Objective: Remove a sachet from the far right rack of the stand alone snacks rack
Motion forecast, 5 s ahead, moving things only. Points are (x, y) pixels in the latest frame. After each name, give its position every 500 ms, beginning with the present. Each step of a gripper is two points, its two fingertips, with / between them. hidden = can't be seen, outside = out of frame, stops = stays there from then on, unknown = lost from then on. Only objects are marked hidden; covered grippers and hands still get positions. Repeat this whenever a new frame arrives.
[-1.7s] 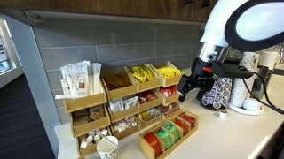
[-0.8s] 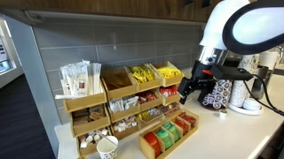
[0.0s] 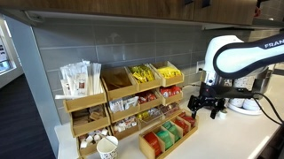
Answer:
gripper: (212, 118)/(194, 118) (212, 123)/(193, 122) (208, 121)/(190, 118) (206, 125)/(189, 118) (209, 127)/(193, 119) (209, 130)/(194, 121) (205, 129)/(193, 120) (204, 128)/(192, 118) (204, 128)/(192, 117) (203, 128)/(192, 118) (201, 127)/(192, 119)

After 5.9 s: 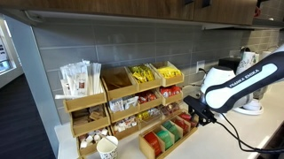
red tea sachet: (189, 121) (189, 121) (189, 121) (188, 120) (187, 116) (187, 114) (187, 117) (186, 119) (186, 118) (188, 114) (201, 116)
gripper: (197, 126)/(191, 121) (194, 124)/(192, 122) (193, 123)/(193, 122) (190, 118)/(190, 118) (189, 110)/(189, 109) (190, 108)/(190, 108) (190, 111)/(190, 111) (189, 114)/(189, 114) (189, 113)/(189, 113) (190, 107)/(190, 107) (205, 108)/(204, 108)

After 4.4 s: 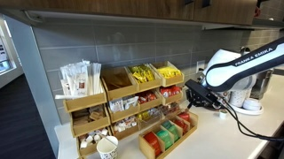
red tea sachet: (186, 114) (197, 114) (221, 130) (227, 148) (222, 153) (220, 154) stops
gripper: (189, 108)/(189, 108) (200, 107)/(200, 107) (222, 122)/(222, 122) (228, 142)/(227, 141) (221, 148)/(218, 146) (219, 139)/(207, 133) (222, 123)/(204, 115) (229, 111)/(207, 104) (233, 106)/(213, 101) (233, 105)/(218, 104) (232, 105)/(219, 105)

